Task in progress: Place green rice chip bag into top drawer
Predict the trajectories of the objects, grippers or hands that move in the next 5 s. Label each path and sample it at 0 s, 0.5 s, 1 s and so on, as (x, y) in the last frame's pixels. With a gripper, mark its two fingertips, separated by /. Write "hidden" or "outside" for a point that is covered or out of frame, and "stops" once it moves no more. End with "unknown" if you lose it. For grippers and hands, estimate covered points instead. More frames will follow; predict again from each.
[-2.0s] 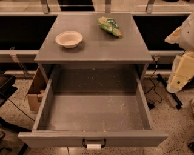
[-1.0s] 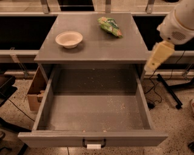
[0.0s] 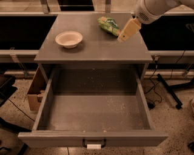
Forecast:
robot gripper with yellow fingers: (120, 41)/(135, 12) (113, 39)/(130, 12) (101, 37)/(125, 9) (99, 33)/(122, 7) (96, 32)/(119, 7) (95, 34)/(117, 10) (94, 36)/(115, 12) (96, 32)/(113, 16) (100, 28)/(109, 21) (102, 26)/(107, 22) (103, 26)/(107, 22)

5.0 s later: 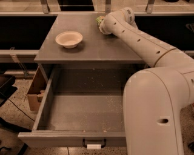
green rice chip bag: (109, 25) (111, 21) (116, 12) (125, 13) (128, 18) (121, 36) (109, 55) (108, 55) (106, 55) (101, 74) (95, 93)
robot gripper with yellow fingers: (103, 26)/(107, 22) (105, 18)/(108, 14) (112, 7)/(114, 3) (121, 6)/(123, 1) (125, 12)/(125, 5) (121, 33)/(124, 26) (112, 53)/(117, 45) (111, 53)/(115, 44) (109, 53)/(114, 44) (104, 72)/(108, 63) (97, 90)/(102, 82)

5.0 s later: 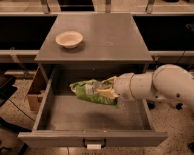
green rice chip bag: (95, 93) (91, 96) (87, 99) (86, 105) (91, 113) stops
robot gripper with yellow fingers: (97, 90)/(102, 82) (93, 93)/(98, 86) (89, 96)/(94, 90) (86, 100)/(92, 92) (82, 104)/(92, 91) (81, 110)/(98, 84) (85, 102)/(105, 71) (96, 93)/(115, 61) (114, 90)/(132, 54) (122, 93)/(142, 53) (129, 92)/(148, 50)

